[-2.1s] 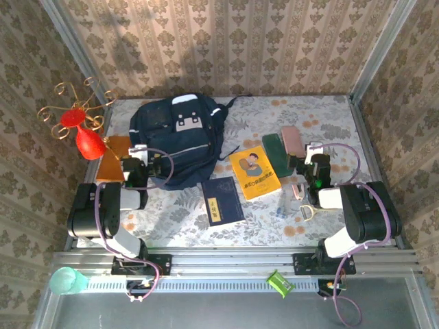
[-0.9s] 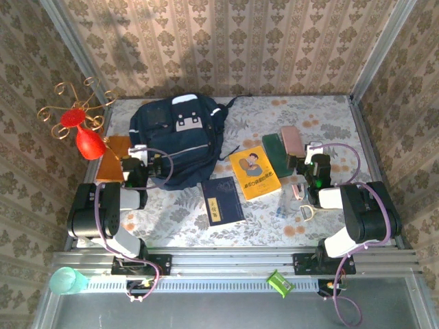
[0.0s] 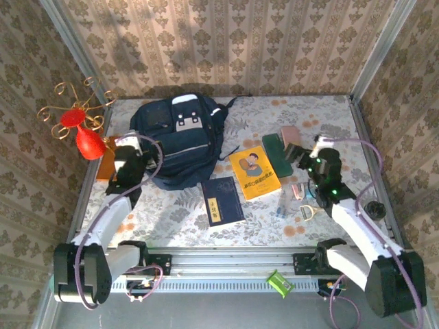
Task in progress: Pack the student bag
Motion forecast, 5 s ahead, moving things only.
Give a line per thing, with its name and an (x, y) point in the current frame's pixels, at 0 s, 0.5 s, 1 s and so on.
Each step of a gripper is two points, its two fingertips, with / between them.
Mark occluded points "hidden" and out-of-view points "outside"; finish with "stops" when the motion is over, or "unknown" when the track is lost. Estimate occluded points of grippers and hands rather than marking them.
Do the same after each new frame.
navy backpack: (178, 140) (178, 140) (178, 140) (185, 138) (197, 138) (197, 144) (194, 149) (193, 148) (194, 147) (195, 146) (208, 139)
robot's left gripper: (134, 148)/(158, 142) (137, 160)/(158, 151) (149, 157)/(165, 149) (157, 155)/(172, 149) (173, 137)/(187, 131) (173, 120)/(190, 116) (152, 171)/(173, 165) (149, 187)/(167, 175) (158, 182)/(173, 170) (159, 181)/(174, 170) (169, 163)/(183, 153)
robot's right gripper: (297, 137)/(317, 144) (230, 130)/(248, 133) (219, 117)/(233, 124) (221, 118)/(223, 119) (232, 105)/(234, 106) (232, 131)/(233, 132) (231, 140)/(243, 144) (231, 121)/(246, 128) (237, 124)/(252, 132) (239, 130)/(245, 134) (247, 118)/(247, 119)

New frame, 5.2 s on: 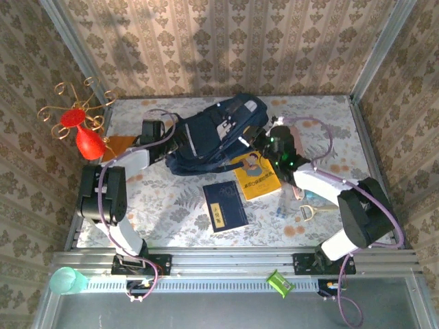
robot's left gripper: (170, 147)/(185, 137) (156, 137)/(173, 129) (191, 182)/(206, 185) (204, 172)/(216, 176) (211, 162)/(217, 163) (209, 165)/(209, 166) (198, 170)/(198, 170) (214, 168)/(214, 168) (222, 170)/(222, 170) (222, 175)/(223, 175) (200, 169)/(200, 169)
robot's right gripper: (249, 124)/(249, 125) (248, 138)/(248, 139) (244, 130)/(244, 131) (242, 128)/(242, 129) (243, 128)/(243, 129) (248, 132)/(248, 133) (261, 127)/(262, 128) (260, 101)/(272, 109) (237, 143)/(253, 154) (236, 149)/(237, 151) (250, 125)/(254, 128)

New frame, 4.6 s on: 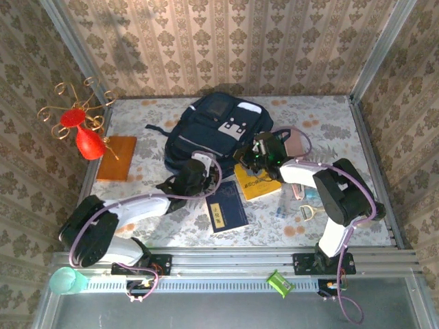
navy backpack: (215, 136) (217, 137) (219, 138) (219, 138) (220, 134) (221, 135) (221, 136) (223, 136) (224, 138) stops
robot's left gripper: (221, 175)/(221, 175) (201, 168)/(201, 168) (206, 161)/(206, 161) (215, 170)/(215, 170) (197, 165)/(197, 165) (211, 171)/(211, 171) (216, 171)/(216, 171) (202, 165)/(202, 165) (198, 163)/(198, 163) (202, 167)/(202, 167) (183, 164)/(184, 164)
robot's right gripper: (237, 149)/(238, 150) (250, 123)/(255, 127) (241, 134)/(256, 147) (236, 151)/(240, 157) (259, 139)/(260, 139) (263, 130)/(278, 141) (242, 163)/(257, 176) (264, 151)/(265, 153) (261, 147)/(269, 156) (263, 163)/(264, 164) (265, 158)/(266, 159)

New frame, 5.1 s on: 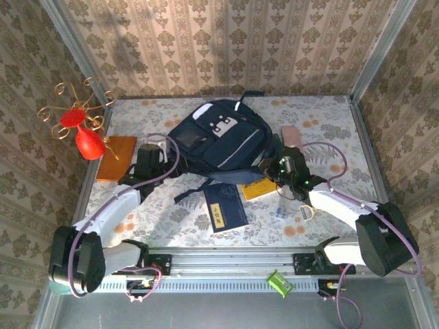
navy backpack: (222, 141) (216, 146) (216, 146) (216, 146) (215, 145) (215, 145) (206, 145) (205, 146) (202, 145) (200, 143) (198, 143)
robot's left gripper: (175, 163)/(185, 161) (213, 152)/(230, 160) (243, 164)/(251, 170) (247, 169)/(253, 173) (232, 157)/(243, 165) (236, 159)/(241, 163) (213, 136)/(213, 136) (206, 135)/(206, 135) (193, 117)/(195, 117) (184, 162)/(200, 161) (203, 206)/(215, 205)
robot's right gripper: (263, 159)/(264, 160) (253, 166)/(263, 173) (263, 171)/(265, 173) (263, 174)/(264, 175) (262, 173)/(263, 174) (262, 173)/(263, 174) (250, 168)/(255, 171) (251, 179)/(265, 182) (241, 196)/(256, 197) (232, 200)/(247, 201) (233, 198)/(246, 201)

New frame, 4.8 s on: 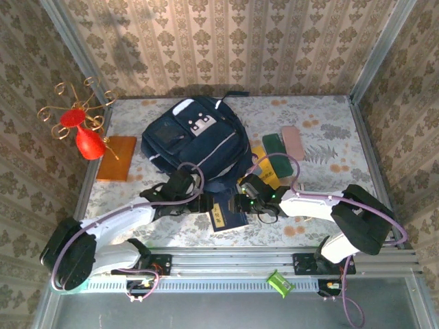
dark blue notebook with yellow label: (226, 206) (226, 206) (227, 206) (227, 206) (226, 207) (225, 209) (219, 209) (213, 209) (211, 214) (204, 185) (203, 164)
robot's left gripper: (198, 204)/(213, 204) (207, 210)/(218, 209) (211, 210)/(216, 210) (203, 212)/(214, 211) (212, 212)/(217, 212) (213, 211)/(214, 211) (206, 210)/(206, 210) (204, 205)/(204, 205) (189, 211)/(195, 206) (182, 188)/(190, 179) (194, 164)/(199, 156)
robot's right gripper: (232, 198)/(247, 200) (235, 198)/(246, 201) (234, 199)/(243, 201) (233, 199)/(242, 201) (232, 200)/(241, 201) (231, 201)/(241, 202) (226, 210)/(241, 212) (220, 209)/(231, 215) (224, 209)/(225, 210) (218, 182)/(219, 182) (221, 163)/(222, 164)

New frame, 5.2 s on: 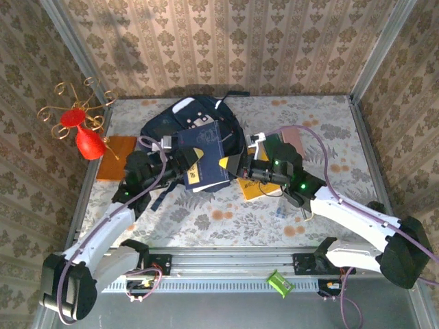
dark blue notebook with yellow label: (203, 156) (208, 149) (213, 143) (224, 141) (240, 142) (261, 143) (265, 150) (241, 153) (211, 143) hidden hidden
robot's left gripper: (198, 162)/(203, 154) (205, 154)/(208, 147) (205, 148)/(207, 147) (209, 149)/(210, 149) (212, 149)/(225, 151) (209, 152)/(223, 160) (214, 149)/(214, 149) (194, 122)/(194, 122) (193, 112)/(193, 112) (195, 113)/(195, 113) (191, 111)/(191, 111)
robot's right gripper: (222, 154)/(223, 155) (228, 143)/(229, 144) (234, 142)/(234, 143) (231, 138)/(232, 140) (266, 131)/(266, 132) (279, 134)/(280, 136) (279, 147)/(280, 148) (245, 147)/(246, 148) (214, 131)/(215, 132) (202, 125)/(203, 126) (194, 127)/(198, 131)

